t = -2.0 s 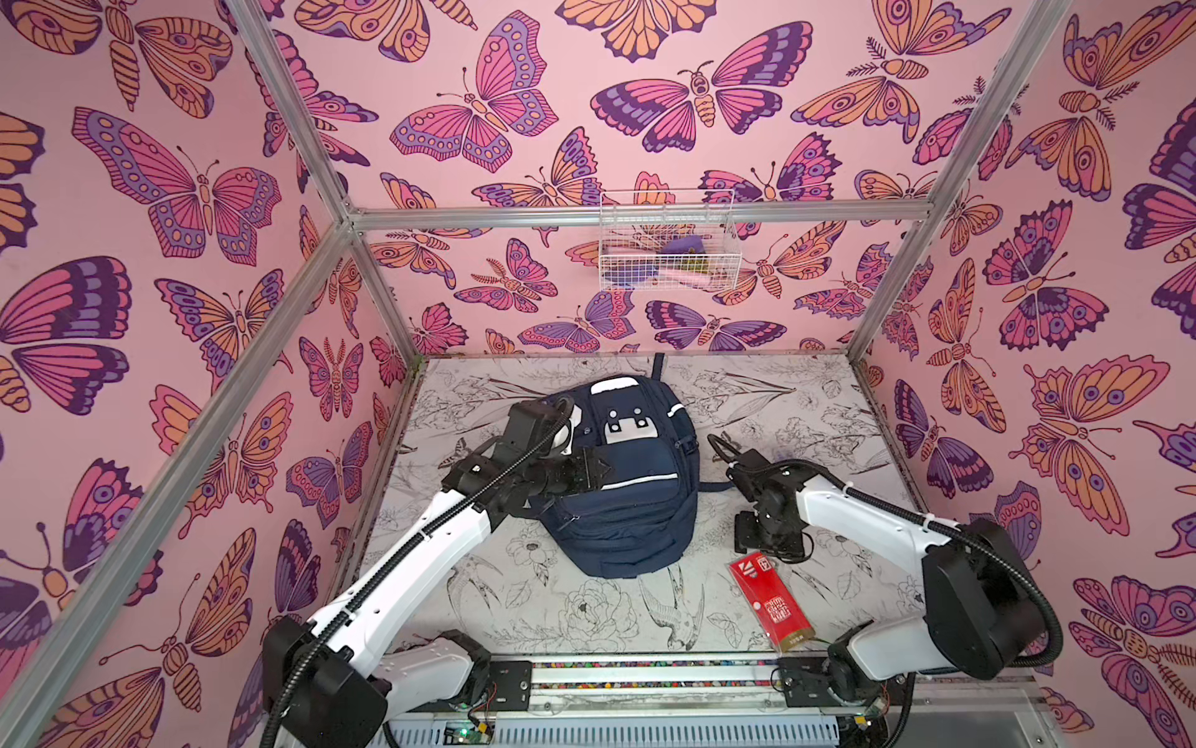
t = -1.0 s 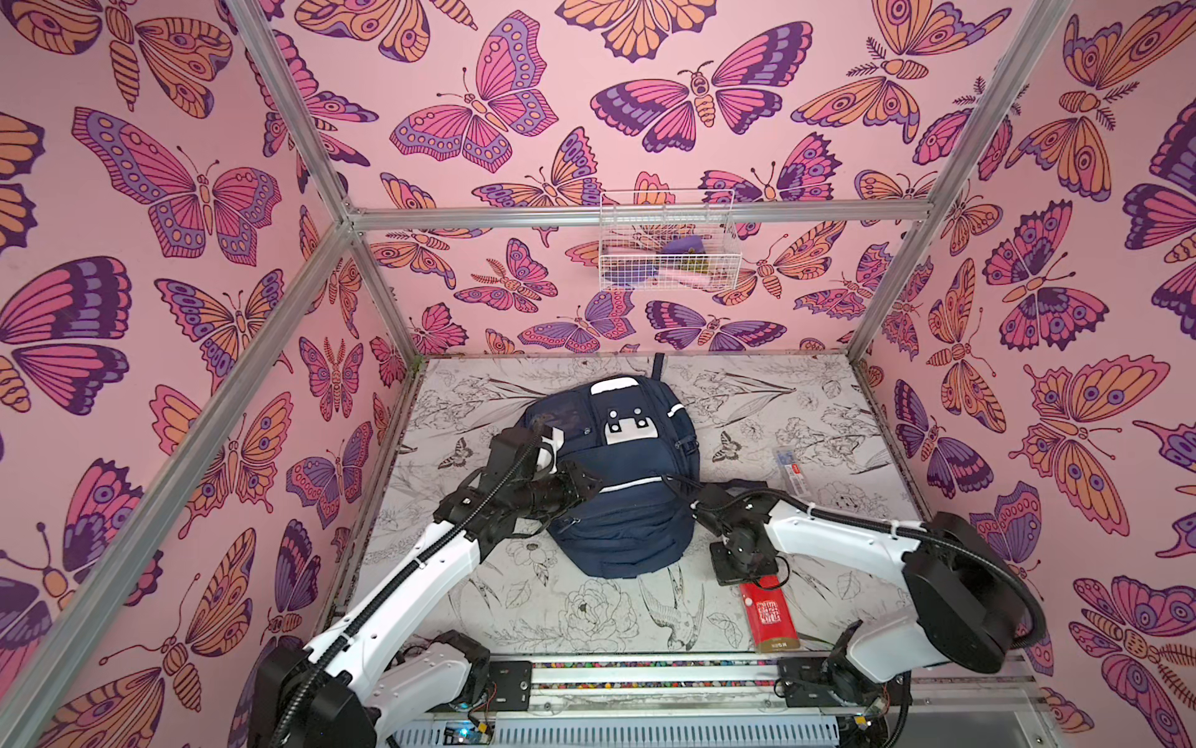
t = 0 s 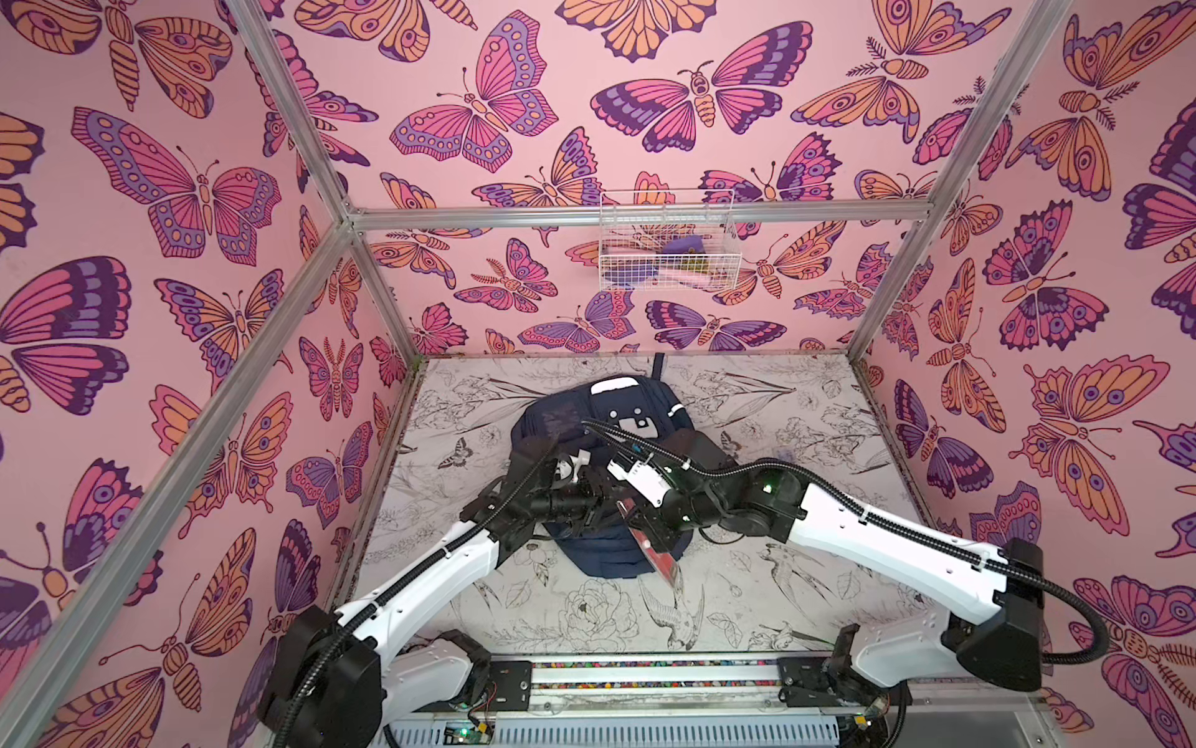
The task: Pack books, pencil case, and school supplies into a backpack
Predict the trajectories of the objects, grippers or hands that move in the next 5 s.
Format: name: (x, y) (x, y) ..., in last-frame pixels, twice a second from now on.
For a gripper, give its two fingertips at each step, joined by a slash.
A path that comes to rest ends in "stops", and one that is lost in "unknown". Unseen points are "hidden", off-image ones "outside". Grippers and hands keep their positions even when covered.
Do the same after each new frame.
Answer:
flat red packet: (648, 540) (648, 516) (647, 491) (644, 475) (674, 462) (718, 461) (716, 476) (700, 489) (634, 494) stops
left gripper: (626, 482)/(622, 505) (619, 477)/(613, 497) (612, 471)/(604, 490) (605, 462)/(597, 482) (613, 449)/(609, 470) (639, 443)/(638, 464) (662, 461)/(657, 480) (672, 477)/(665, 493) (632, 490)/(624, 501) (619, 491)/(612, 504) (613, 500)/(604, 514)
right gripper: (626, 511)/(637, 525) (654, 490)/(663, 510) (682, 470)/(688, 495) (687, 474)/(690, 487) (710, 462)/(713, 473) (750, 458)/(754, 469) (748, 473)/(753, 483) (731, 484)/(737, 493) (660, 482)/(665, 492) (645, 470)/(649, 484) (699, 463)/(709, 478)

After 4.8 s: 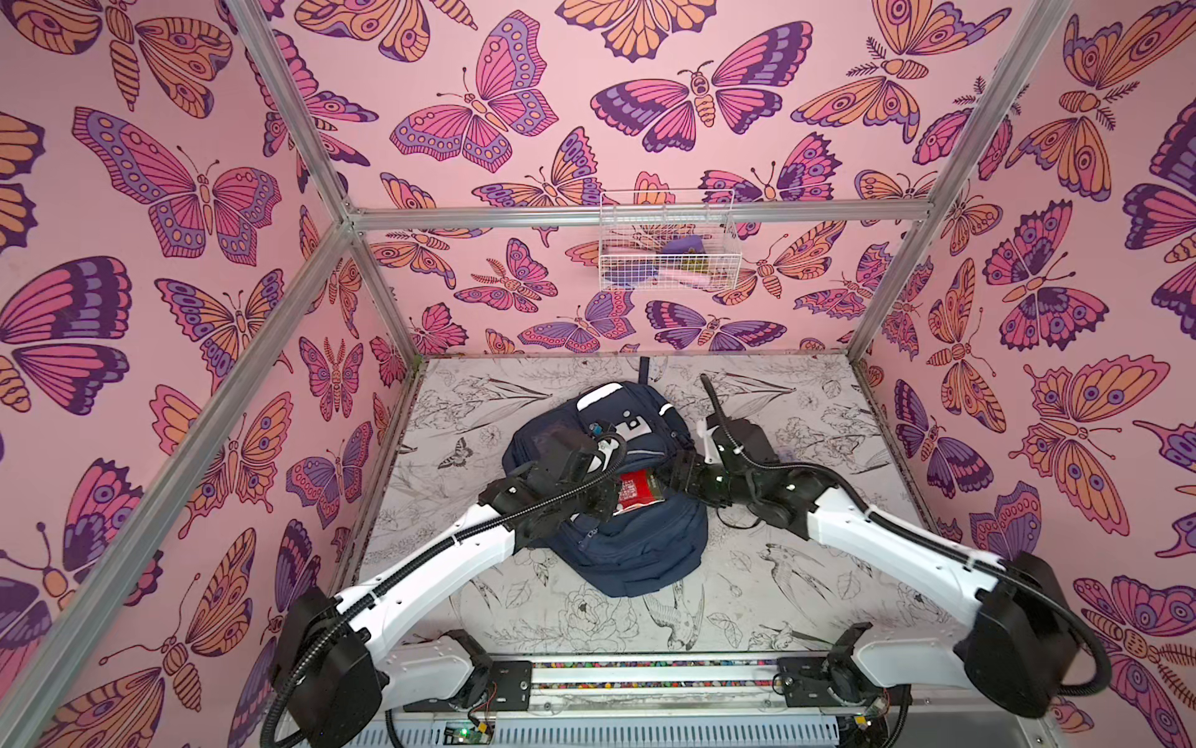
clear plastic pencil case: hidden (792, 473) (792, 473) (777, 469) (701, 446) (650, 454) (635, 456) (616, 443) (606, 433) (625, 430) (734, 444)
left gripper: (615, 497)/(607, 511) (609, 505)/(600, 518) (602, 505)/(593, 518) (601, 490)/(594, 505) (627, 435)/(624, 457) (631, 418)/(625, 445) (615, 427)/(607, 449) (589, 423)/(580, 443) (577, 415)/(567, 441) (582, 418)/(574, 443) (623, 443)/(621, 464)
right gripper: (656, 466)/(662, 484) (762, 460)/(779, 467) (776, 478)/(795, 483) (767, 481)/(785, 485) (705, 474)/(719, 471) (663, 480)/(677, 472) (659, 481)/(671, 478) (666, 455)/(673, 476) (636, 427)/(642, 439) (647, 423)/(653, 434) (754, 437)/(760, 449)

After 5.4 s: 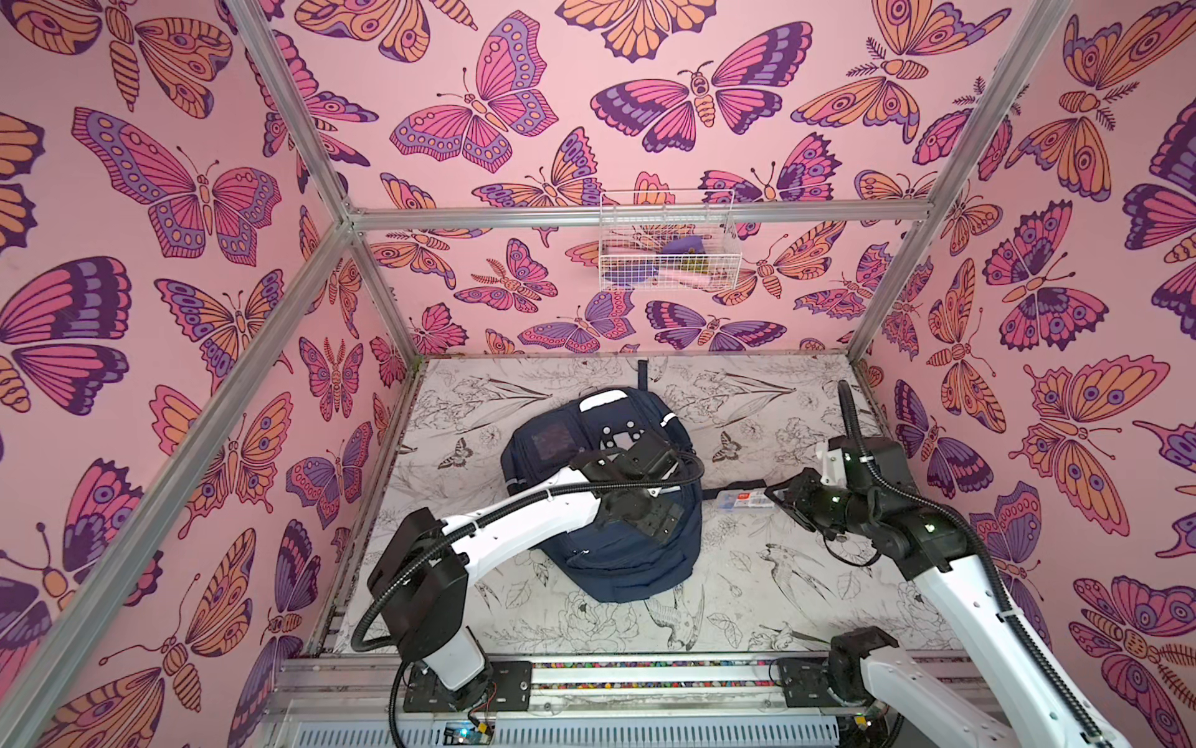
clear plastic pencil case: (746, 499) (743, 502) (728, 505) (681, 508) hidden hidden hidden hidden hidden hidden hidden
left gripper: (678, 514)/(667, 537) (676, 518)/(663, 538) (677, 509)/(665, 526) (664, 500)/(654, 515) (644, 500)/(635, 514) (636, 502)/(627, 516) (641, 493)/(633, 510) (612, 494)/(607, 513) (588, 518)/(581, 535) stops
right gripper: (764, 492)/(772, 503) (762, 493)/(769, 504) (748, 495)/(756, 506) (701, 494)/(708, 506) (660, 490)/(668, 502) (672, 481)/(679, 497) (703, 497)/(710, 517) (698, 531)/(707, 550) (655, 555)/(666, 573) (627, 564)/(638, 581) (617, 559)/(627, 576)

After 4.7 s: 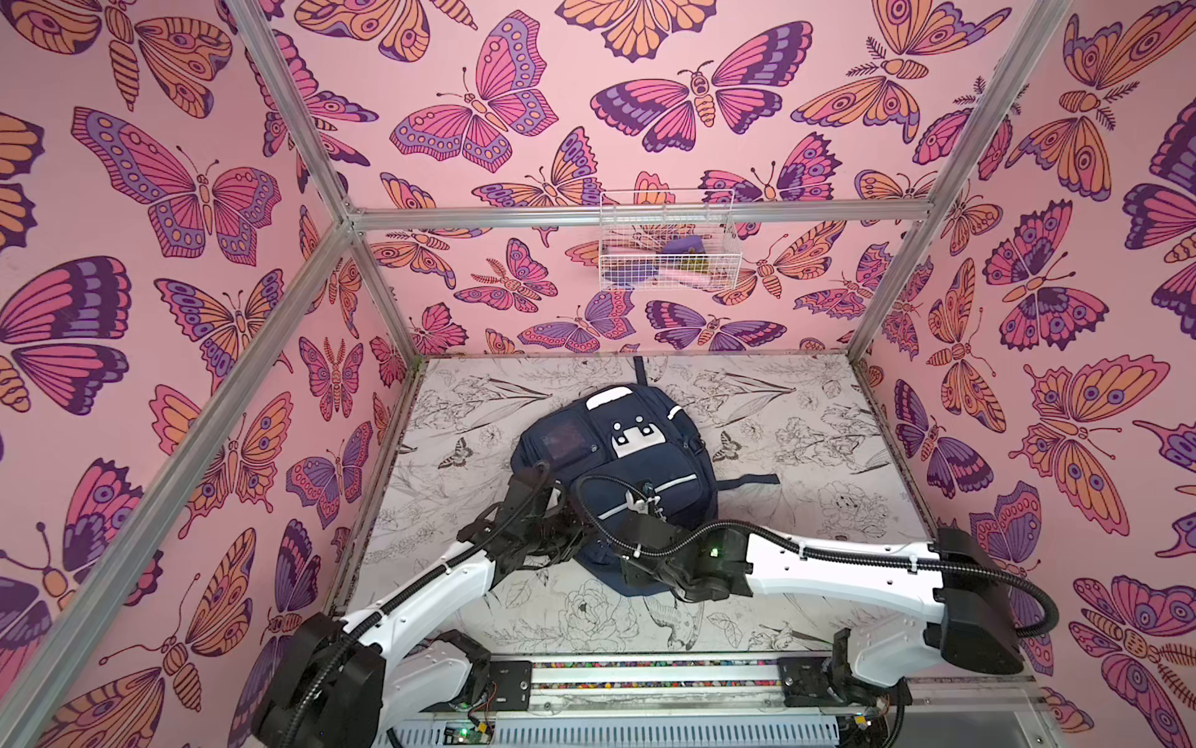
left gripper: (587, 529)/(579, 544) (588, 523)/(580, 538) (588, 517)/(581, 532) (589, 516)/(582, 531) (592, 514)/(585, 528) (596, 509)/(591, 520) (596, 509)/(591, 520) (596, 509)/(591, 520) (596, 509)/(591, 520) (590, 506)/(585, 518) (583, 504)/(578, 515)
right gripper: (622, 565)/(634, 582) (613, 555)/(623, 572) (604, 546)/(613, 563) (608, 542)/(617, 559) (638, 541)/(648, 557) (697, 539)/(706, 552) (624, 533)/(635, 555) (617, 533)/(628, 554) (624, 531)/(636, 550) (648, 525)/(659, 543) (677, 518)/(686, 535)

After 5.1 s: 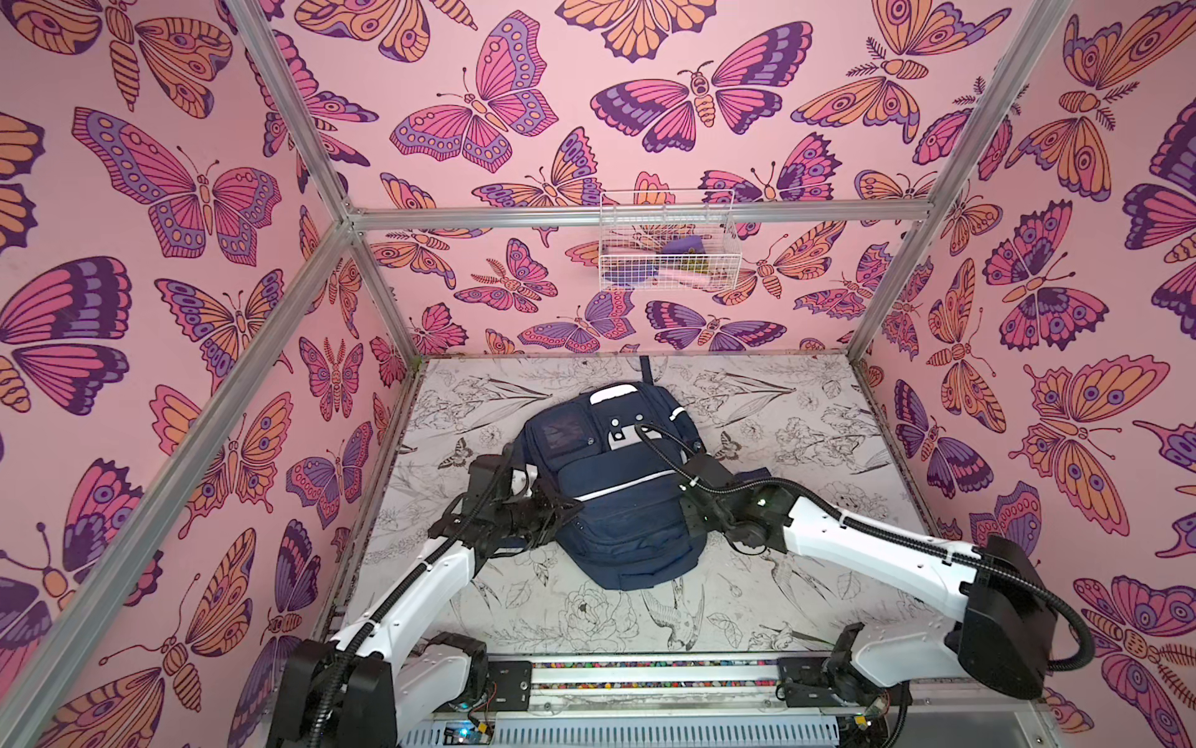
left gripper: (581, 503)/(576, 514) (562, 489)/(556, 500) (576, 488)/(571, 499) (602, 500)/(597, 512) (610, 503)/(602, 518) (622, 510)/(611, 528) (605, 508)/(597, 523) (594, 506)/(587, 519) (590, 504)/(584, 517) (587, 500)/(581, 514) (575, 461)/(575, 480)
right gripper: (684, 516)/(693, 533) (670, 525)/(679, 542) (654, 531)/(663, 546) (655, 532)/(664, 547) (657, 534)/(666, 549) (657, 536)/(666, 551) (668, 537)/(678, 552) (686, 521)/(695, 535) (698, 494)/(706, 509) (711, 467)/(718, 484) (774, 459)/(776, 486)

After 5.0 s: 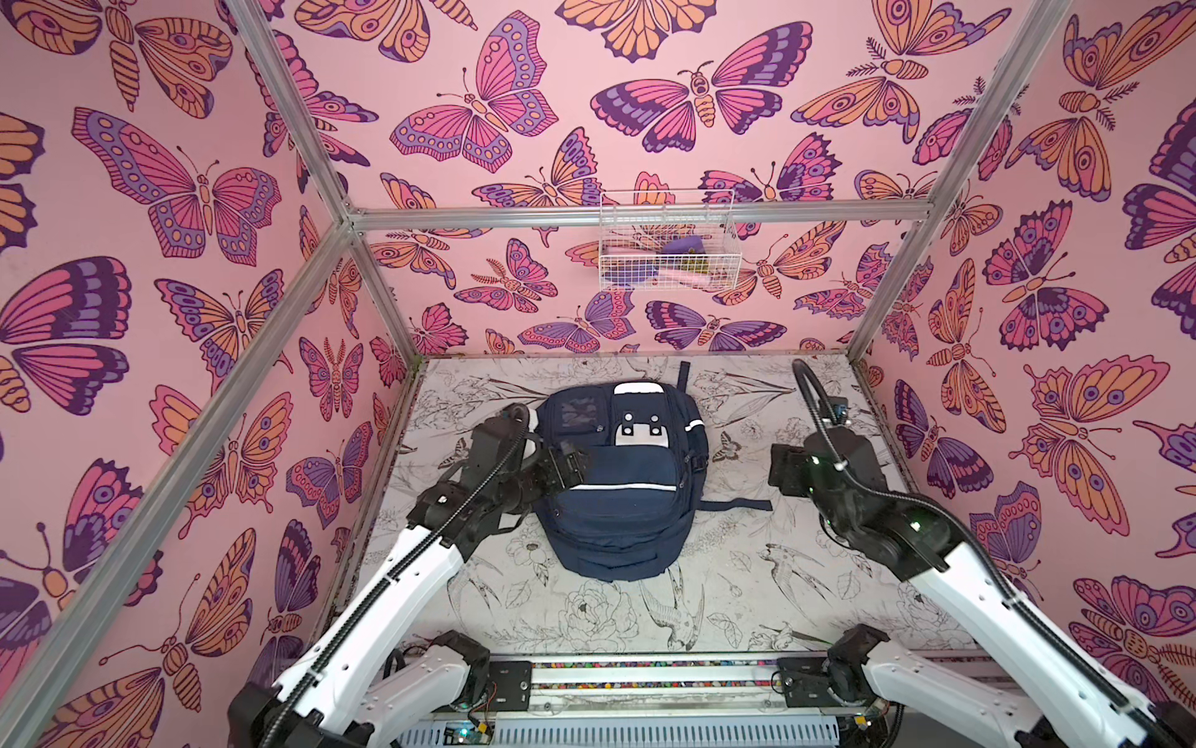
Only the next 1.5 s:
left gripper: (585, 458)/(583, 479) (435, 497)/(454, 492) (421, 495)/(441, 489) (411, 494)/(432, 486)
right gripper: (772, 458)/(774, 484) (804, 477)/(807, 503) (791, 466)/(793, 491) (780, 457)/(782, 482)

